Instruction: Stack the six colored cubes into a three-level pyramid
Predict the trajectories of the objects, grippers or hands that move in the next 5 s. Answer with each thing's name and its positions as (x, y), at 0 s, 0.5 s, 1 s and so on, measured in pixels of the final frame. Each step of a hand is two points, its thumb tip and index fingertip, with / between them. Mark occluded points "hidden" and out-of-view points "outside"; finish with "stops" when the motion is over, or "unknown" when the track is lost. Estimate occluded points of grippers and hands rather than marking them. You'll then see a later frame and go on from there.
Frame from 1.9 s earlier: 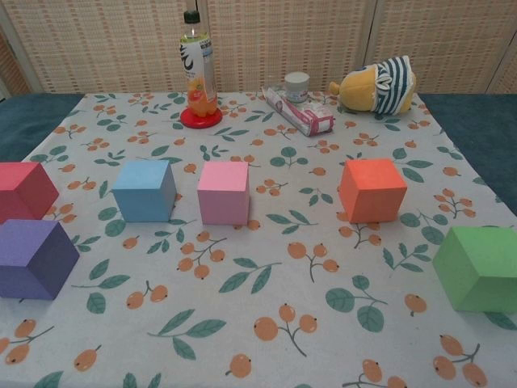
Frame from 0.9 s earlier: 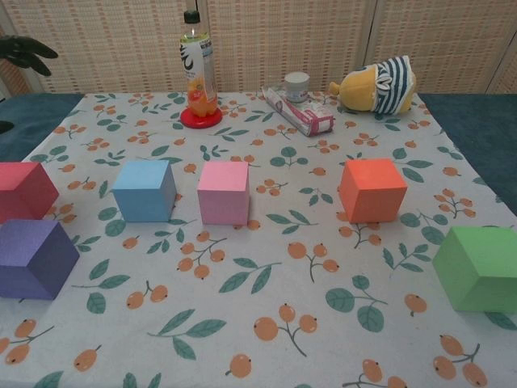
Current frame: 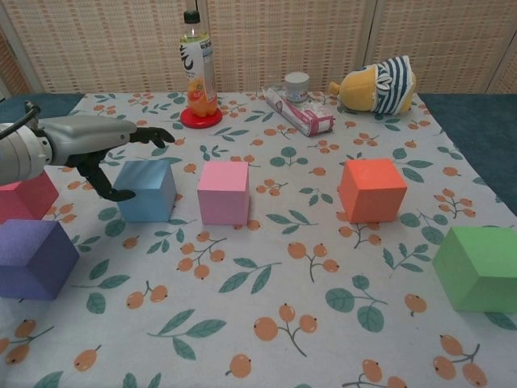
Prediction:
light blue cube: (145, 191) (145, 191) (149, 189) (162, 189) (173, 189) (177, 191) stops
left robot hand: (135, 194)/(174, 141) (126, 200)/(161, 148) (135, 198)/(167, 154) (149, 199)/(180, 156) (161, 199)/(191, 156) (166, 200)/(196, 156) (167, 201)/(198, 155) (169, 202)/(199, 155) (170, 205)/(203, 153) (166, 205)/(201, 150) (104, 167)/(138, 106)

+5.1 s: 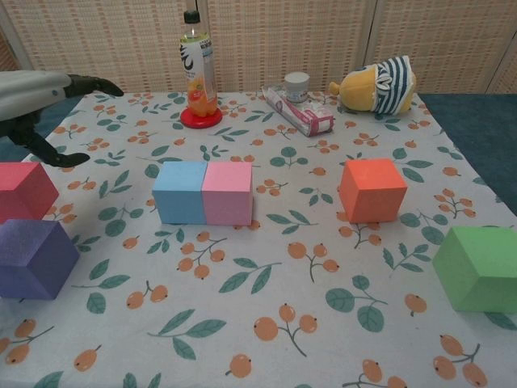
red cube: (19, 192) (19, 192) (19, 192) (19, 192) (23, 188) (43, 171) (98, 175) (121, 192) (124, 196) (126, 193) (134, 190)
left robot hand: (89, 157)/(123, 95) (25, 178)/(55, 119) (0, 198)/(21, 141) (0, 204)/(25, 151) (0, 199)/(26, 158) (20, 178)/(46, 142) (76, 181)/(101, 144) (102, 198)/(129, 148) (99, 203)/(134, 152) (102, 198)/(130, 159) (115, 196)/(138, 160)

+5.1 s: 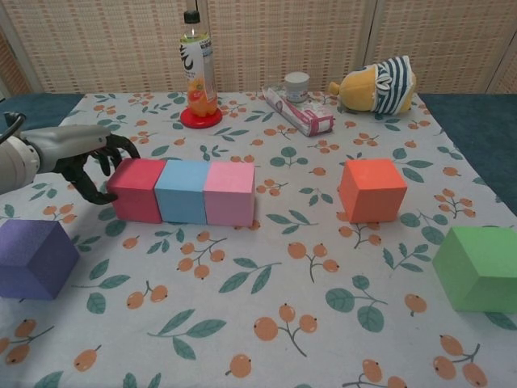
left robot hand: (118, 196)/(140, 159) (119, 193)/(141, 156) (119, 194)/(142, 153) (119, 195)/(142, 146) (124, 195)/(148, 141) (134, 193)/(159, 140) (139, 192)/(163, 140) (119, 193)/(145, 141) (103, 188)/(129, 138) (115, 181)/(138, 133) (120, 185)/(146, 135)

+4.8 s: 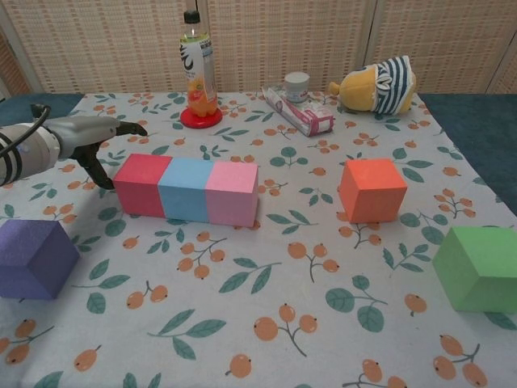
purple cube: (31, 259) (31, 259) (31, 259) (31, 259) (31, 259) (31, 259) (33, 247) (82, 163) (137, 123) (156, 137) (161, 146)
left robot hand: (120, 185)/(146, 135) (119, 185)/(145, 135) (118, 181)/(141, 133) (63, 172)/(92, 115) (11, 207)/(53, 143) (0, 257)/(51, 194) (7, 262)/(54, 205) (62, 175)/(101, 123) (121, 130)/(155, 86) (142, 143)/(174, 104) (148, 152)/(179, 114)

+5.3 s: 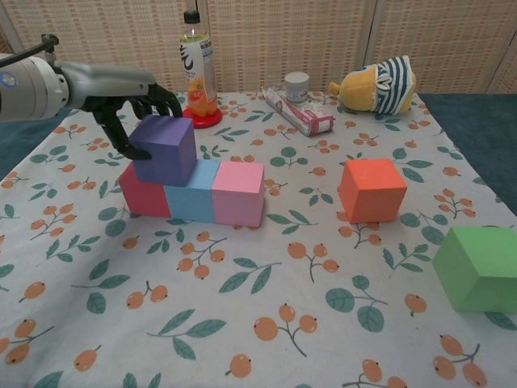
green cube: (482, 269) (482, 269) (482, 269) (482, 269) (482, 269) (482, 269) (470, 245) (375, 175) (281, 132) (239, 142) (230, 147)
left robot hand: (151, 157)/(182, 119) (152, 156)/(184, 117) (149, 157)/(186, 113) (116, 148)/(157, 92) (51, 140)/(90, 72) (6, 154)/(41, 79) (0, 158)/(27, 82) (6, 161)/(40, 89) (15, 161)/(51, 91) (21, 165)/(58, 95) (21, 167)/(58, 97)
right robot hand: outside outside outside outside outside (513, 288)/(482, 212) (486, 267)/(455, 202) (383, 189)/(366, 136) (281, 138)/(278, 97) (236, 149)/(239, 110) (226, 153)/(231, 114)

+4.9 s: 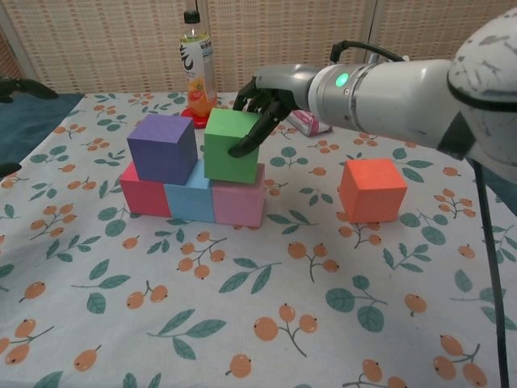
green cube: (232, 145) (222, 150) (220, 151) (220, 152) (223, 152) (222, 152) (224, 150) (222, 145) (219, 148) (215, 147) (213, 149)
left robot hand: (21, 167)/(58, 96) (21, 170)/(57, 100) (19, 172)/(55, 102) (16, 172)/(52, 102) (13, 169)/(48, 100) (8, 168)/(42, 97) (6, 169)/(41, 98) (7, 168)/(42, 97) (7, 171)/(42, 99) stops
right robot hand: (229, 152)/(233, 113) (219, 157)/(224, 116) (216, 158)/(221, 115) (216, 160)/(217, 106) (223, 157)/(217, 103) (225, 157)/(218, 121) (225, 155)/(221, 118) (221, 150)/(224, 113) (215, 153)/(222, 115) (211, 153)/(219, 115) (209, 155)/(217, 116)

